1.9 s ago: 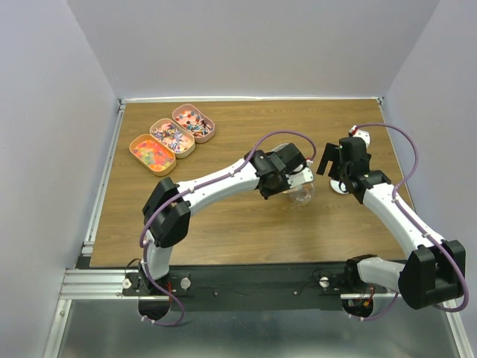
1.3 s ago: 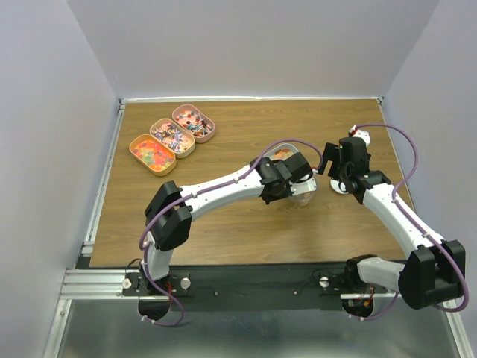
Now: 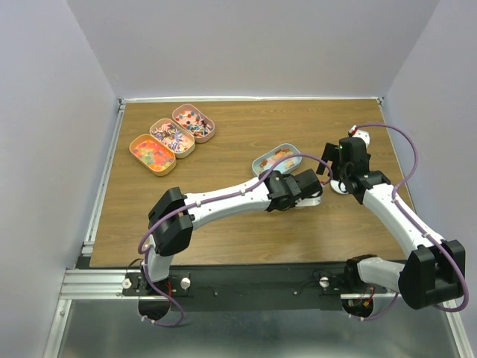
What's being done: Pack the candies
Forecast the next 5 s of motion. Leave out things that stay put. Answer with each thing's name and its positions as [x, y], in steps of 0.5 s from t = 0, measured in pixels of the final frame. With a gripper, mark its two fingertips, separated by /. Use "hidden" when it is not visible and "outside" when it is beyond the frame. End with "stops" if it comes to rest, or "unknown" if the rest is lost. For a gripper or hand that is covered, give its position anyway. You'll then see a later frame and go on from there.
metal scoop: hidden hidden hidden hidden hidden [291, 189] [279, 170] [272, 170] [269, 170] [266, 167] [267, 163]
robot's left gripper: [267, 194]/[267, 195] [267, 194]/[267, 195] [266, 194]/[266, 196] [263, 194]/[263, 195] [263, 193]/[263, 194] [262, 189]/[262, 190] [247, 178]/[248, 179] stops
robot's right gripper: [323, 166]/[347, 173] [323, 166]/[347, 173] [323, 166]/[347, 173] [323, 166]/[347, 173] [323, 167]/[347, 173] [315, 166]/[338, 171] [298, 149]/[316, 150] [289, 149]/[303, 148] [290, 153]/[301, 152] [287, 148]/[298, 147] [282, 143]/[292, 144]

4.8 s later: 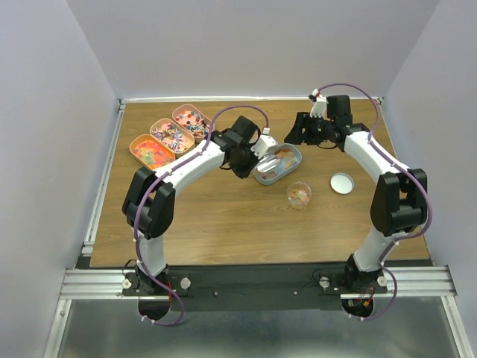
robot's left gripper: [247, 175]/[248, 176] [253, 171]/[254, 172] [253, 168]/[253, 169] [253, 165]/[254, 166] [256, 162]/[256, 163] [250, 164]/[251, 165] [250, 163]/[250, 164] [252, 163]/[253, 164] [254, 164]/[255, 165] [256, 163]/[257, 164] [258, 161]/[259, 162]
robot's right gripper: [285, 141]/[296, 141] [280, 149]/[290, 151] [280, 154]/[286, 155] [281, 156]/[285, 157] [281, 157]/[286, 158] [288, 150]/[299, 152] [294, 145]/[306, 146] stops

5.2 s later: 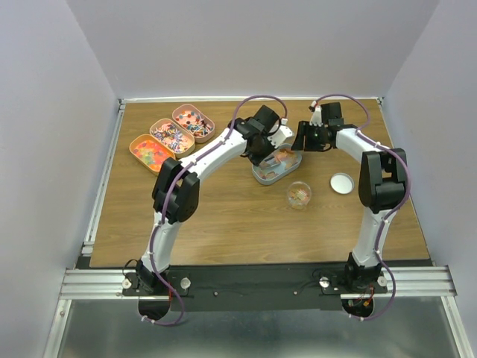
metal scoop: [269, 161] [273, 160] [275, 159] [278, 159] stops
robot's left gripper: [258, 162]/[259, 163] [258, 164]/[259, 165] [261, 164]/[262, 165] [264, 165]/[265, 166] stops

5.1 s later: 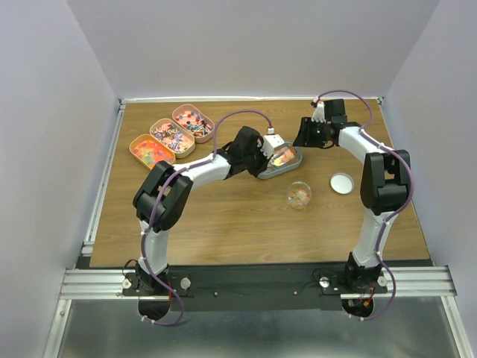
metal scoop: [279, 157] [278, 155] [279, 164] [281, 188] [281, 195] [281, 195] [281, 193] [282, 192] [286, 193] [289, 195] [294, 198]
robot's left gripper: [265, 167]/[266, 168] [265, 164]/[266, 165] [260, 168]/[261, 169] [264, 201]/[264, 202] [264, 193]/[265, 195] [261, 198]/[261, 199] [261, 195]/[261, 197] [263, 195]/[263, 196] stops
robot's right gripper: [293, 145]/[302, 146] [294, 140]/[304, 140] [301, 133]/[314, 134] [306, 155]/[319, 157] [306, 166]/[320, 169] [307, 166]/[320, 168] [306, 166]/[324, 169] stops

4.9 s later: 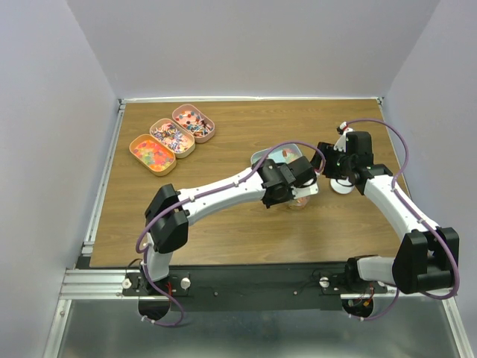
metal scoop: [294, 198] hidden hidden [291, 192] [287, 188] [280, 181] [274, 174] [272, 172] [273, 172] [259, 160] [252, 155]
robot's left gripper: [266, 195]/[266, 197] [267, 195]/[267, 196] [265, 194]/[265, 196] [263, 192]/[263, 193] [256, 185]/[257, 186] [259, 181]/[259, 183] [258, 181]/[258, 182] [261, 176]/[262, 177] [262, 172]/[263, 173] [249, 161]/[250, 162] [241, 156]/[242, 157]
robot's right gripper: [307, 168]/[325, 171] [307, 167]/[325, 170] [307, 168]/[324, 171] [303, 167]/[318, 169] [296, 165]/[309, 166] [289, 166]/[300, 167] [287, 168]/[298, 169] [287, 169]/[298, 170] [287, 168]/[298, 170] [292, 147]/[305, 148] [298, 153]/[302, 153]

